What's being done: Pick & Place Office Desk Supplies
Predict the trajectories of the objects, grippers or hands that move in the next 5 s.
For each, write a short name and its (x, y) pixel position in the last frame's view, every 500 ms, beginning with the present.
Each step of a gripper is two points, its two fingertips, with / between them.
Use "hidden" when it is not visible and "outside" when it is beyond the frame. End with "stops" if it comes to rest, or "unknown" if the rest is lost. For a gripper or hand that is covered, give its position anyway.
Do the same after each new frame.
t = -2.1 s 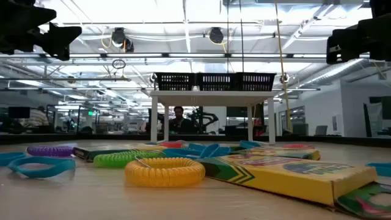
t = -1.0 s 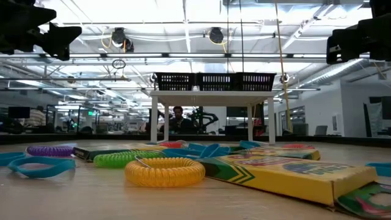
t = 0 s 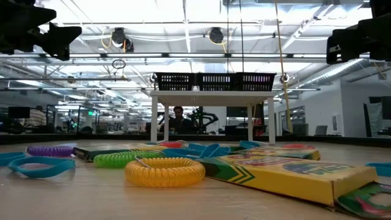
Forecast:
robot's right gripper: (358, 36)/(335, 44) (358, 36)/(335, 44) (358, 36)/(334, 44) outside outside outside outside/(337, 73) outside outside outside outside

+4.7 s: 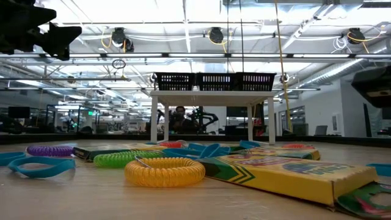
blue silicone wristband: (387, 169) (388, 169) (389, 169) (390, 169) hidden (279, 39) (235, 43) (240, 47) (252, 60) hidden hidden
robot's right gripper: outside outside outside outside (379, 64)/(378, 64) (280, 25)/(280, 26) (240, 41)/(240, 41) (244, 35)/(245, 35) (251, 56)/(252, 56) (255, 66)/(255, 66) (248, 60)/(255, 61)

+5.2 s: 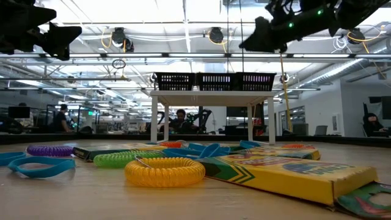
blue silicone wristband: hidden hidden hidden hidden hidden hidden hidden hidden hidden (311, 74) (260, 57)
robot's right gripper: (240, 46)/(246, 49) outside/(241, 5) outside outside outside/(386, 114) outside outside outside (358, 87)/(358, 87) (310, 63)/(310, 63) (260, 48)/(260, 48)

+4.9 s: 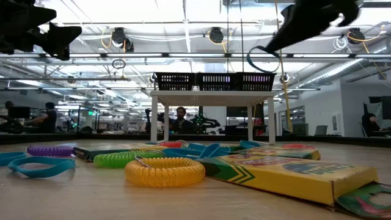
blue silicone wristband: (264, 59) (244, 49) (246, 57) (248, 63) (247, 64) hidden hidden hidden hidden hidden hidden
robot's right gripper: (267, 51)/(267, 51) (248, 42)/(248, 42) (247, 47)/(247, 47) (252, 59)/(252, 59) (253, 61)/(254, 60) (253, 64)/(257, 63) (246, 62)/(250, 62) (236, 46)/(237, 48) (236, 62)/(232, 64) (242, 103)/(238, 103) (255, 131)/(251, 129)

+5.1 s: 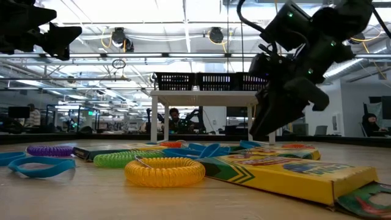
blue silicone wristband: (250, 145) (252, 145) (252, 145) (251, 145) (251, 136) (248, 93) (248, 57) (241, 45) (236, 50) (243, 62) (248, 70)
robot's right gripper: (256, 134)/(252, 132) (252, 148)/(248, 145) (252, 147)/(248, 144) (251, 146)/(249, 145) (247, 138)/(247, 138) (240, 83)/(240, 83) (242, 52)/(242, 52) (237, 41)/(237, 41) (235, 45)/(235, 45) (244, 58)/(244, 58) (249, 66)/(250, 66)

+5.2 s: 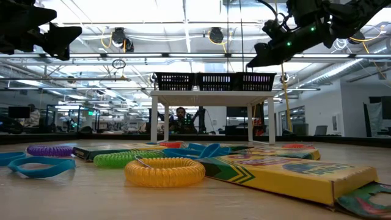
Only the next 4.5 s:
robot's right gripper: (248, 66)/(251, 66) (248, 71)/(254, 72) (252, 68)/(257, 69) (253, 70)/(259, 71) (252, 68)/(257, 69) (235, 34)/(235, 41) (249, 9)/(242, 21) (281, 67)/(270, 73) (299, 128)/(289, 128) (297, 149)/(287, 145)

